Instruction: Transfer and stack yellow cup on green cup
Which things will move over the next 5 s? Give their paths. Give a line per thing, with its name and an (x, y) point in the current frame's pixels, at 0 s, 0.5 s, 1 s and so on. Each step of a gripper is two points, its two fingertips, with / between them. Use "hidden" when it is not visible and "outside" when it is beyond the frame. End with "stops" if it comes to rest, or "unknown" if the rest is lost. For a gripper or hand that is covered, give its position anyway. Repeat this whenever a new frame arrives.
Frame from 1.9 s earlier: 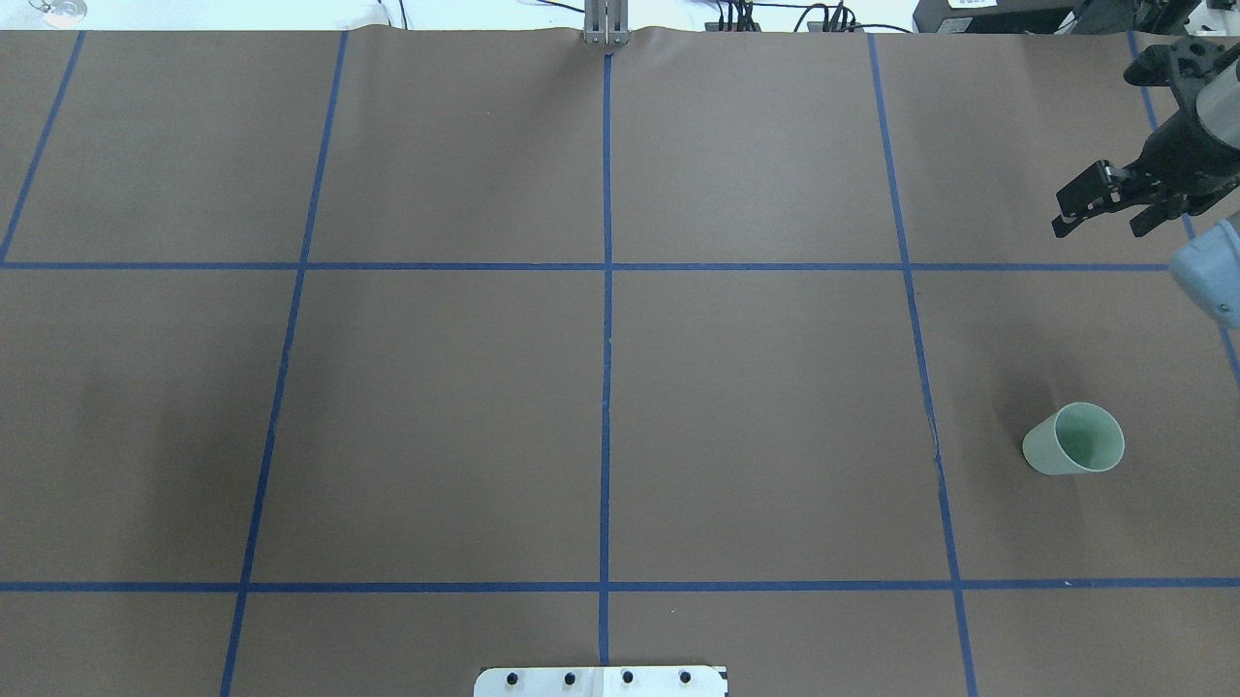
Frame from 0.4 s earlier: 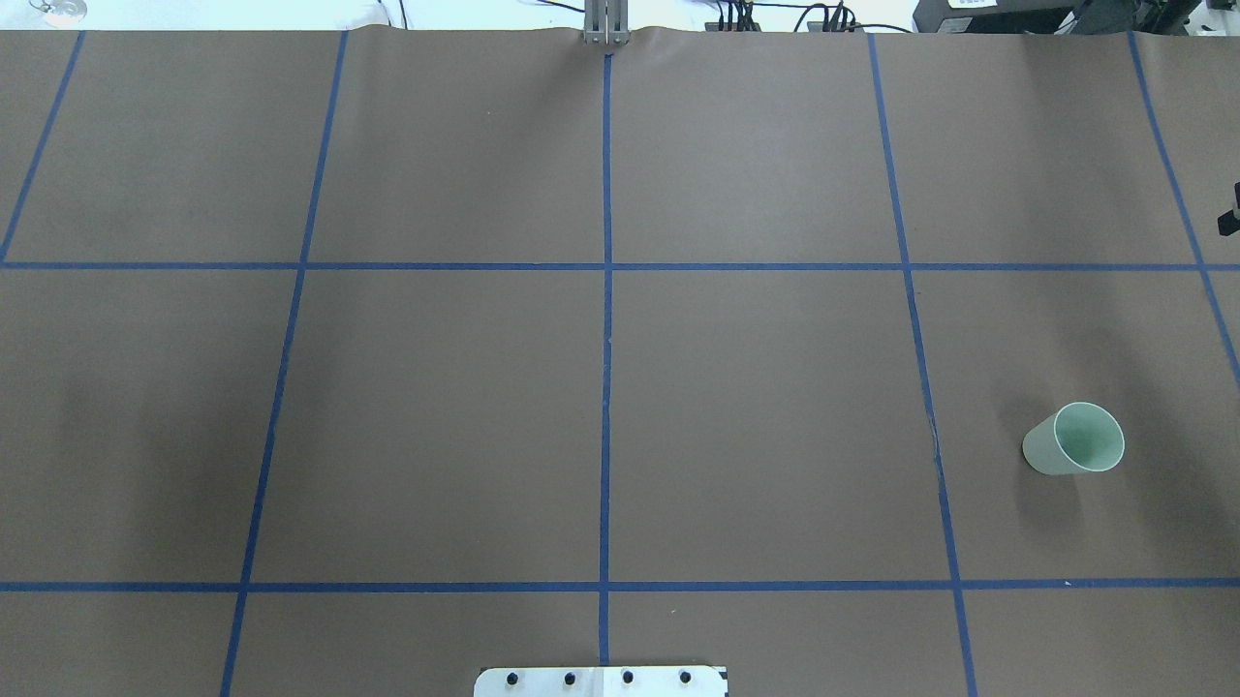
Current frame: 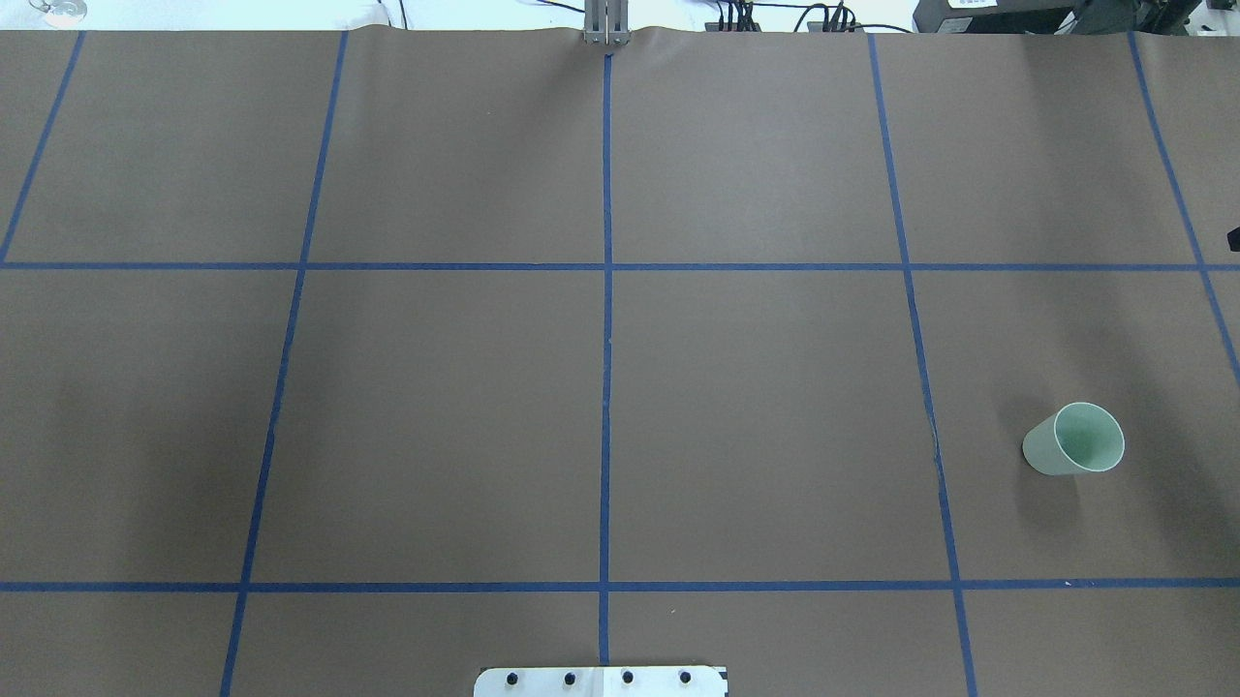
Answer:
robot's left gripper: outside outside outside outside/(23, 280) outside/(15, 338) outside outside outside outside outside outside
robot's right gripper: (1233, 244)/outside (1233, 249)/outside (1228, 254)/outside (1203, 268)/outside (1160, 282)/(1228, 287) (1119, 301)/(1185, 300) (1094, 318)/(1158, 314) (1079, 321)/(1143, 315) stops

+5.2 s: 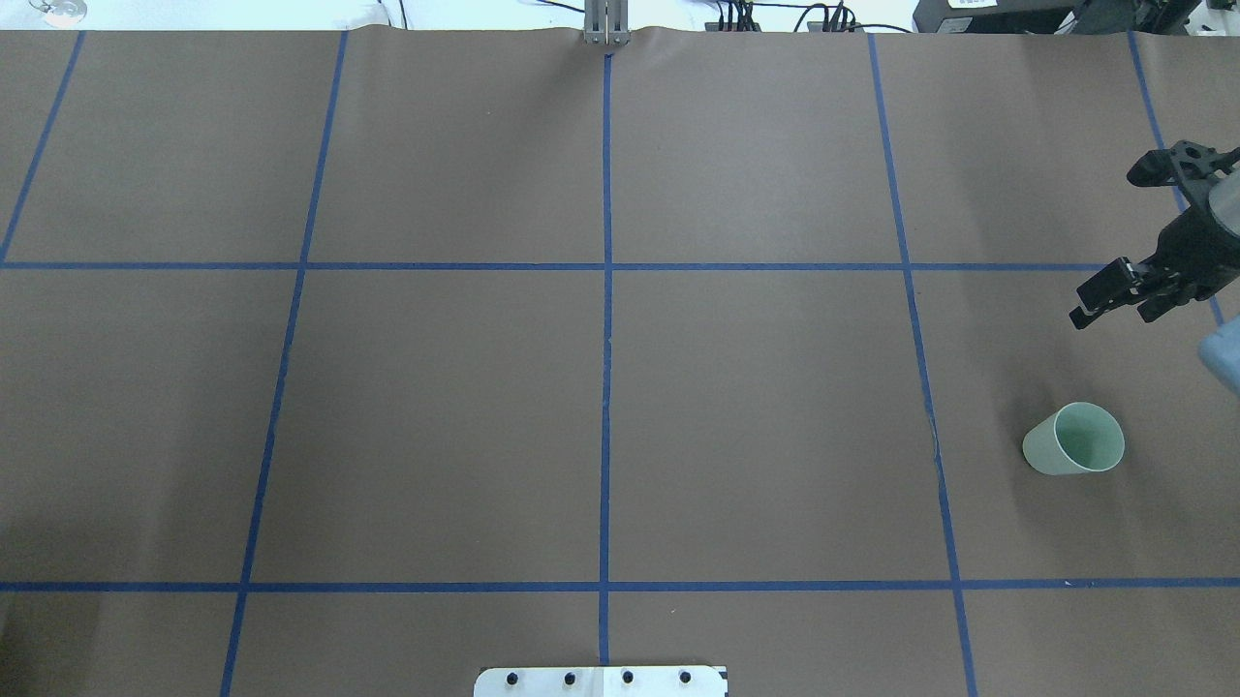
robot's right gripper: (1076, 324)/(1139, 317) (1075, 327)/(1138, 320) (1075, 328)/(1138, 322) (1074, 329)/(1137, 322) (1071, 329)/(1134, 322) (1065, 329)/(1128, 322) (1057, 325)/(1119, 317) (1053, 325)/(1115, 318) stops

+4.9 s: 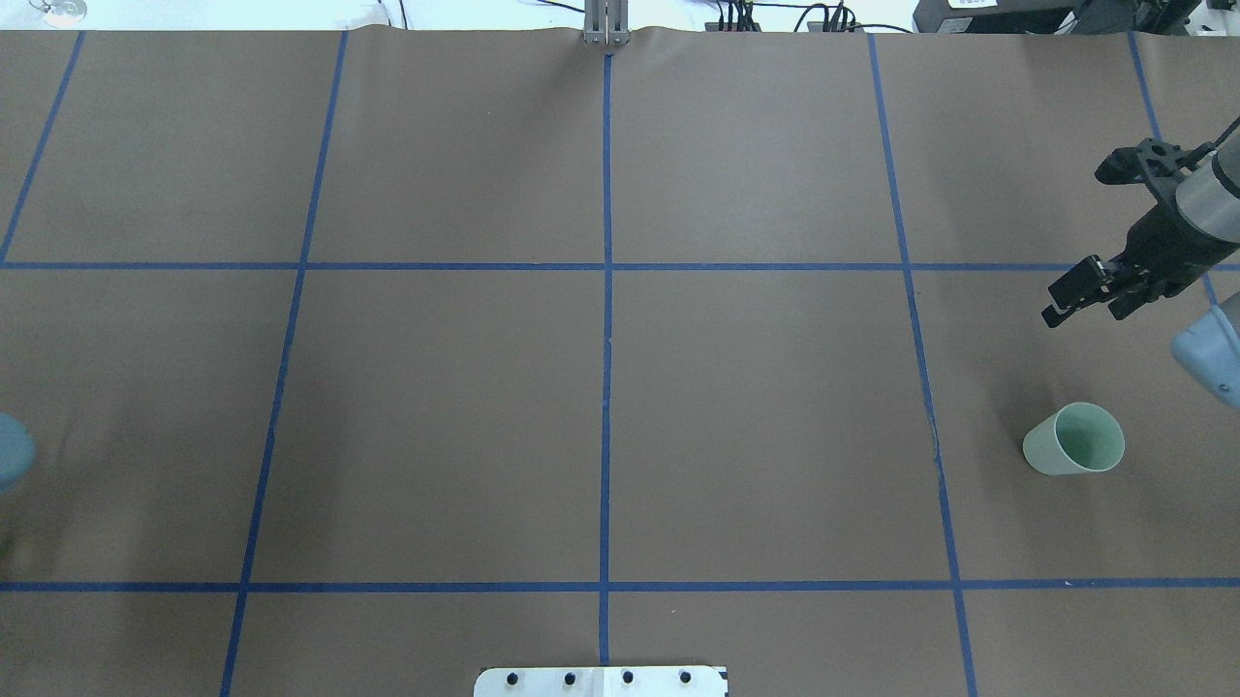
yellow cup: hidden hidden hidden (19, 296) (323, 208) (512, 222) (599, 240) (655, 278) (671, 302) (674, 311) (677, 319)
robot's left gripper: outside outside outside (79, 279)/(140, 255) (310, 221)/(368, 217) (492, 231)/(540, 246) (587, 242)/(630, 268) (648, 279)/(680, 320) (659, 298)/(688, 342) (662, 303)/(691, 347) (668, 311)/(697, 356)
robot's right gripper: (1048, 322)/(1110, 315) (1041, 321)/(1102, 314) (1034, 317)/(1095, 310) (1019, 302)/(1078, 293) (965, 250)/(1024, 241) (882, 205)/(945, 204) (784, 211)/(851, 219) (737, 223)/(806, 232) (707, 257)/(776, 265) (684, 300)/(754, 306) (683, 311)/(743, 316)

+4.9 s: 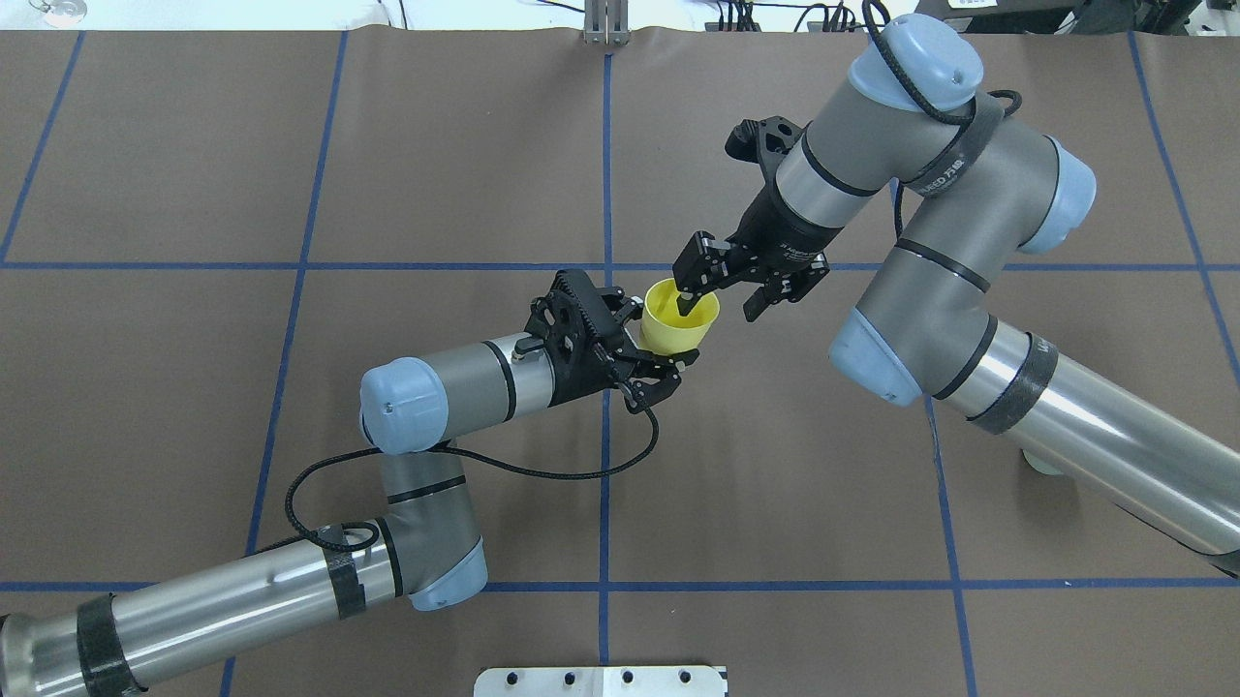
yellow cup: (676, 319) (678, 320) (678, 321) (677, 323) (685, 322) (762, 329) (941, 355) (1068, 388) (1114, 415) stops
robot's right gripper: (682, 309)/(746, 315) (686, 315)/(731, 319) (688, 316)/(721, 319) (697, 318)/(710, 320) (709, 319)/(711, 320) (773, 292)/(775, 293) (971, 328)/(974, 329) (1123, 401)/(1126, 402) (1153, 419)/(1156, 419) stops

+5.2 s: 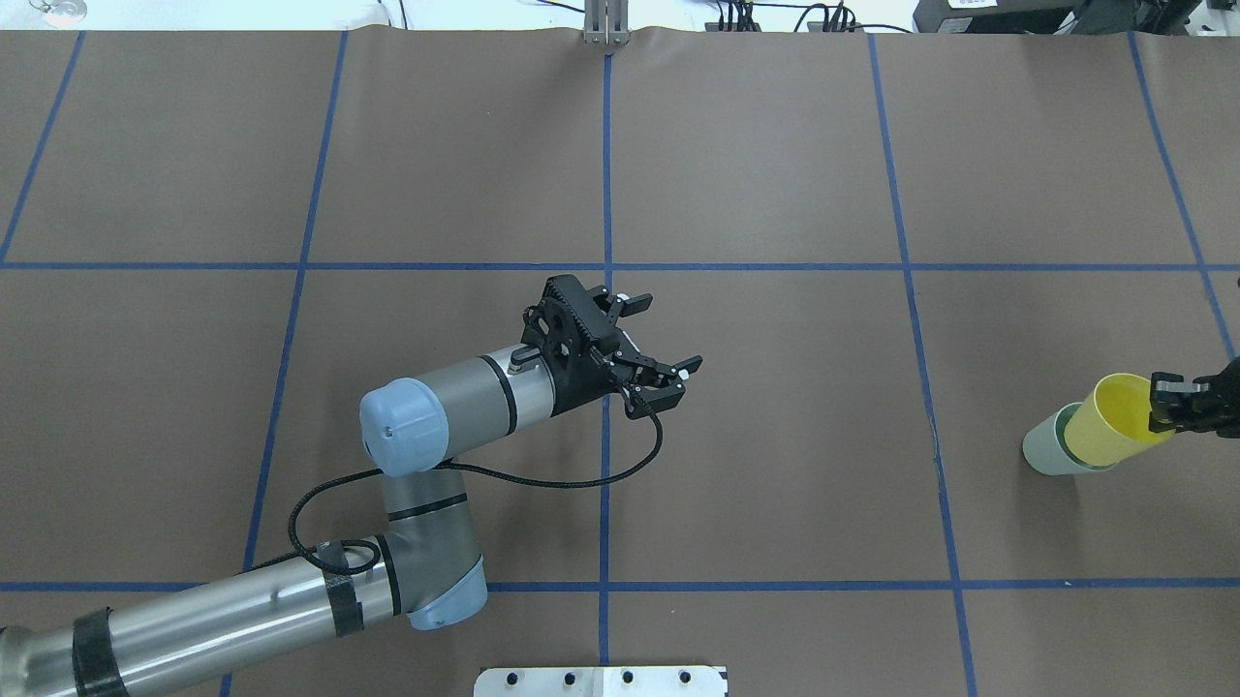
yellow cup: (1116, 420) (1112, 422) (1087, 436) stops
robot's left gripper: (655, 304)/(699, 362) (653, 302)/(699, 360) (647, 298)/(693, 354) (557, 236)/(608, 281) (451, 143)/(510, 170) (333, 111)/(400, 122) (189, 93)/(262, 102) (19, 88)/(90, 97) outside outside outside
robot's right gripper: (1156, 423)/(1159, 424) (1153, 423)/(1159, 424) (1119, 405)/(1184, 423) (1057, 313)/(1138, 336) (1003, 234)/(1079, 254) (1037, 196)/(1113, 208) (1104, 184)/(1178, 193) (1154, 189)/(1224, 197) (1229, 182)/outside outside outside

